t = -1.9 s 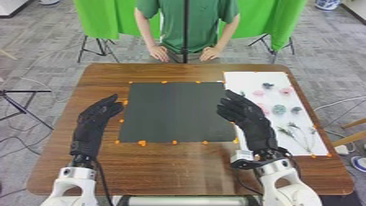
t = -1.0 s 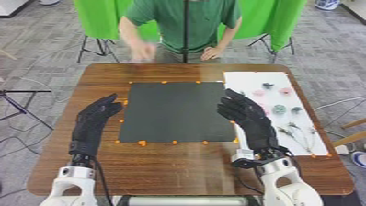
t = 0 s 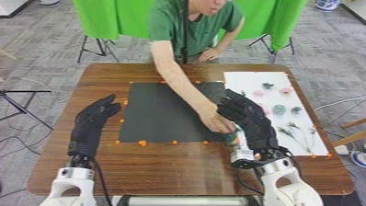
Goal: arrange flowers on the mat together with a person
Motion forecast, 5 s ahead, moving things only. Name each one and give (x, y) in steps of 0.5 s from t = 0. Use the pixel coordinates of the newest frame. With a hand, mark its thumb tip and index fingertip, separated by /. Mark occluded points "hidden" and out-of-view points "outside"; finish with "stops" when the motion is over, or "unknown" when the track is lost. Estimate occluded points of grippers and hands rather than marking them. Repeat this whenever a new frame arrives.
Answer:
green leafy sprig: (232, 135) (146, 125) stops
left robot hand: (114, 95)/(121, 105) (114, 94)/(120, 104) (109, 96)/(115, 106) (104, 98)/(110, 107) (102, 99)/(108, 108) (103, 100)/(109, 109) (104, 100)/(111, 110) (106, 101)/(112, 110) (107, 101)/(113, 111) stops
right robot hand: (226, 90)/(221, 99) (226, 90)/(221, 99) (228, 89)/(222, 98) (230, 89)/(224, 97) (239, 90)/(236, 91) (259, 93)/(264, 78) (279, 107)/(289, 102) (299, 121)/(314, 125) (302, 129)/(320, 137) (300, 135)/(317, 144) (299, 139)/(314, 145)
human hand on the left: (234, 126)/(231, 133) (156, 111)/(147, 117) (156, 106)/(144, 113) (156, 100)/(142, 109) (159, 83)/(148, 92) (165, 46)/(169, 55) stops

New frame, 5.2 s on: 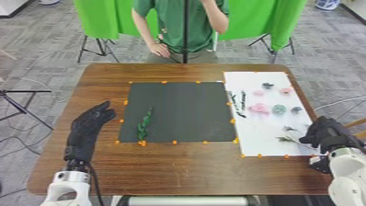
branched sprig with olive tufts: (298, 137) (280, 119) (247, 116) (213, 115) (179, 115) (176, 121) (176, 128) (176, 129) (175, 129) (174, 128) (173, 127)
right robot hand: (299, 140)/(313, 145) (283, 120)/(296, 127) (250, 118)/(262, 125) (216, 118)/(227, 125) (182, 118)/(192, 125) (176, 119)/(186, 128) (171, 120)/(183, 132) (186, 127)/(190, 139) (189, 131)/(189, 142) (183, 133)/(186, 143) (178, 130)/(181, 142)

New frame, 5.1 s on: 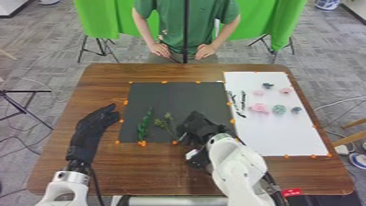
dark forked sprig: (238, 104) (238, 104) (238, 104) (235, 105) (222, 113) (210, 121) (206, 124) stops
left robot hand: (115, 104)/(120, 114) (116, 103)/(120, 112) (117, 101)/(121, 111) (119, 100)/(123, 110) (119, 99)/(124, 108) (120, 98)/(125, 107) (120, 99)/(125, 108) (119, 99)/(124, 109) (118, 101)/(123, 110) stops
right robot hand: (177, 129)/(180, 141) (215, 102)/(210, 92) (279, 82)/(269, 91) (275, 90)/(265, 98) (276, 90)/(266, 98) (276, 90)/(266, 98) (276, 93)/(266, 100) (272, 95)/(263, 103) (265, 97)/(261, 98) (256, 104)/(263, 91) (253, 114)/(263, 102)
human hand on the left: (166, 46)/(170, 55) (161, 45)/(163, 54) (157, 53)/(154, 60) (220, 100)/(218, 107) (214, 110)/(212, 116) (208, 119)/(205, 125) (196, 107)/(193, 114) (157, 43)/(154, 51) (164, 46)/(165, 54) stops
human hand on the right: (200, 46)/(195, 57) (198, 46)/(194, 55) (192, 45)/(188, 49) (185, 56)/(181, 59) (186, 56)/(182, 60) (186, 57)/(182, 61) (185, 57)/(181, 61) (177, 57)/(174, 60) (168, 53)/(165, 56) stops

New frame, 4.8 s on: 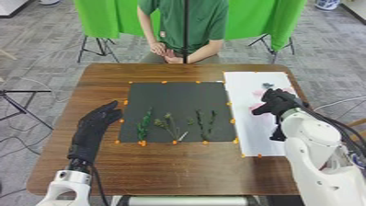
large pink flower: (260, 109) (258, 111) (253, 114) (208, 104) (152, 90) (133, 97) (122, 109) (121, 113) (128, 119) (132, 122) (132, 122)
left robot hand: (117, 101)/(122, 112) (117, 101)/(121, 112) (113, 101)/(118, 111) (99, 103)/(105, 112) (83, 106)/(89, 115) (82, 105)/(89, 114) (85, 103)/(92, 113) (86, 102)/(93, 112) (86, 102)/(93, 112) (88, 102)/(95, 112) (94, 101)/(101, 111)
right robot hand: (252, 112)/(264, 100) (255, 117)/(262, 106) (255, 119)/(259, 110) (211, 107)/(213, 99) (158, 92)/(156, 85) (139, 98)/(136, 91) (129, 110)/(125, 102) (126, 113)/(123, 105) (126, 110)/(124, 98) (148, 92)/(147, 80) (215, 77)/(210, 71)

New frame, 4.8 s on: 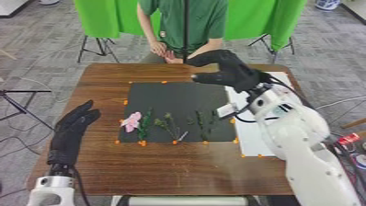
round light teal flower: hidden hidden hidden hidden hidden hidden (163, 92) (148, 103) stops
left robot hand: (92, 101)/(99, 111) (97, 101)/(104, 110) (101, 100)/(107, 110) (104, 99)/(111, 109) (108, 98)/(114, 108) (107, 98)/(113, 107) (105, 96)/(111, 106) stops
right robot hand: (192, 77)/(186, 61) (251, 77)/(245, 86) (258, 79)/(249, 89) (265, 81)/(254, 92) (272, 84)/(259, 95) (266, 84)/(255, 96) (261, 83)/(250, 94) (257, 84)/(249, 91) (260, 89)/(260, 85) (270, 95)/(275, 83) (290, 101)/(298, 89)
human hand on the left: (165, 46)/(166, 54) (175, 42)/(174, 49) (209, 63)/(208, 70) (242, 83)/(242, 90) (276, 104)/(277, 110) (234, 94)/(229, 100) (169, 89)/(163, 95) (155, 89)/(150, 96) (161, 64)/(160, 72) (164, 49)/(166, 57) (164, 49)/(166, 57)
human hand on the right: (168, 57)/(165, 59) (170, 57)/(166, 60) (178, 57)/(174, 61) (185, 58)/(181, 61) (193, 58)/(188, 62) (184, 59)/(179, 62) (169, 60)/(164, 62) (167, 58)/(163, 61) (169, 56)/(166, 60) stops

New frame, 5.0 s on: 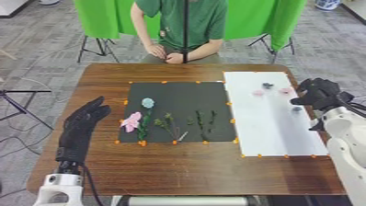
small dark blue flower: (296, 110) (296, 110) (296, 110) (296, 110) hidden hidden hidden hidden hidden hidden (167, 119)
left robot hand: (103, 97)/(109, 107) (103, 97)/(110, 107) (104, 98)/(110, 107) (103, 98)/(110, 108) (100, 101)/(106, 110) (96, 103)/(103, 112) (95, 104)/(102, 113) (97, 103)/(104, 113) stops
right robot hand: (290, 101)/(298, 89) (292, 106)/(297, 95) (293, 110)/(297, 101) (284, 113)/(287, 106) (239, 109)/(239, 102) (195, 104)/(192, 98) (164, 106)/(160, 100) (159, 114)/(155, 107) (160, 117)/(156, 110) (161, 118)/(156, 109) (164, 106)/(159, 95)

